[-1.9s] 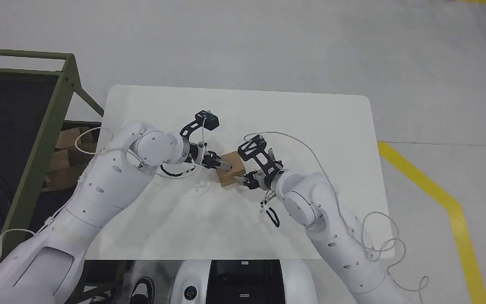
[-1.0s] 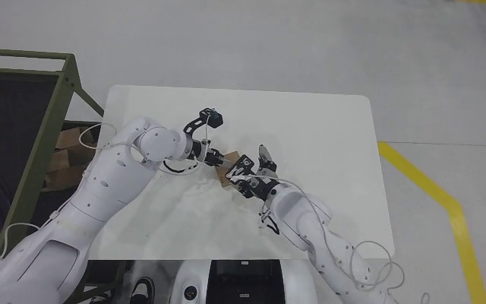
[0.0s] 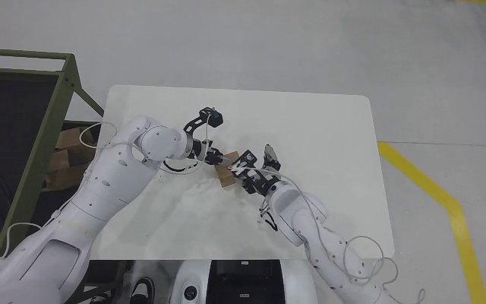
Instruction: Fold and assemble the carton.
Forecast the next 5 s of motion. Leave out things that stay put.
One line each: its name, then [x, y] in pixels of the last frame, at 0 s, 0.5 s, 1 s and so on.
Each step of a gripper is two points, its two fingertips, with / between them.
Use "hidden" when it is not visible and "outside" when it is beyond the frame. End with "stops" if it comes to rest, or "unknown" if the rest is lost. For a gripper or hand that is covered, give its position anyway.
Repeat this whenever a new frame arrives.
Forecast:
robot's left gripper: [208, 148]/[233, 165] [208, 148]/[233, 165] [208, 149]/[233, 165] [209, 150]/[233, 166] [208, 151]/[232, 167] [208, 151]/[232, 167] [208, 151]/[233, 167] [209, 151]/[233, 167] [208, 150]/[234, 166] [196, 144]/[223, 160] [187, 152]/[213, 166]
robot's right gripper: [234, 181]/[267, 150] [231, 181]/[263, 148] [232, 179]/[263, 147] [233, 180]/[265, 148] [233, 180]/[265, 148] [232, 177]/[267, 147] [234, 175]/[268, 146] [227, 177]/[260, 146] [226, 178]/[259, 146] [240, 177]/[275, 147] [246, 168]/[282, 145]

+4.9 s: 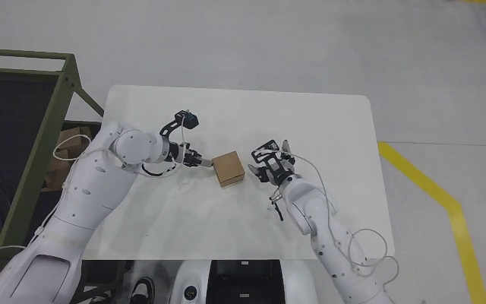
robot's left gripper: [186, 151]/[213, 165] [186, 151]/[212, 166] [186, 152]/[213, 166] [189, 149]/[217, 164] [192, 147]/[217, 167] [198, 151]/[223, 177] [202, 153]/[225, 178] stops
robot's right gripper: [247, 168]/[283, 145] [245, 168]/[281, 145] [243, 171]/[277, 145] [241, 178]/[273, 148] [244, 187]/[274, 154] [240, 194]/[265, 157] [233, 194]/[254, 157] [226, 196]/[243, 156] [225, 196]/[238, 155] stops

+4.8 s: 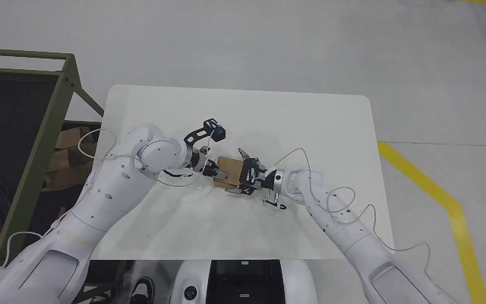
small brown cardboard box: [229, 173] [229, 173] [229, 172] [230, 170] [233, 167] [235, 165] [238, 152] [257, 125] [269, 99] [285, 86] [299, 82]
robot's left gripper: [205, 153]/[227, 179] [205, 153]/[227, 179] [205, 154]/[227, 179] [203, 148]/[228, 175] [192, 135]/[217, 160] [190, 138]/[214, 162] [187, 132]/[210, 156] [183, 128]/[204, 151] stops
robot's right gripper: [226, 193]/[237, 152] [225, 193]/[236, 153] [224, 189]/[233, 155] [225, 188]/[235, 154] [229, 181]/[241, 146] [228, 185]/[241, 149] [228, 173]/[246, 134] [240, 150]/[273, 101] [244, 131]/[297, 67] [247, 127]/[324, 54] [270, 128]/[339, 52]

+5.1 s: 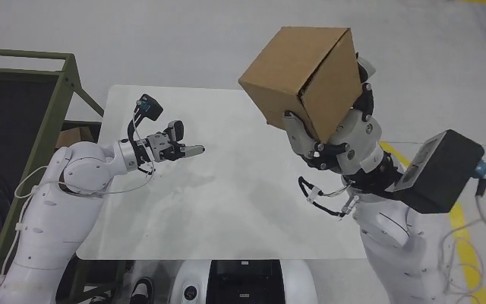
small brown cardboard box: [302, 81] [300, 67] [291, 82] [282, 111] [282, 83] [278, 78] [250, 105] [233, 157] [230, 171] [229, 174] [229, 175]
robot's right gripper: [277, 131]/[338, 51] [297, 115]/[327, 33] [280, 128]/[315, 34] [268, 173]/[314, 65] [246, 128]/[321, 49] [241, 107]/[338, 56] [220, 129]/[283, 74] [225, 181]/[244, 137] [228, 194]/[237, 156] [227, 191]/[235, 157] [228, 196]/[237, 155]

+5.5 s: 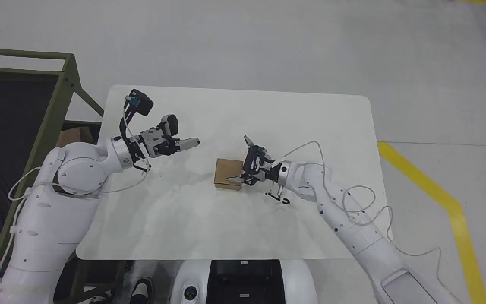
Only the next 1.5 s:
robot's right gripper: [227, 182]/[242, 141] [227, 183]/[243, 142] [237, 171]/[262, 131] unknown

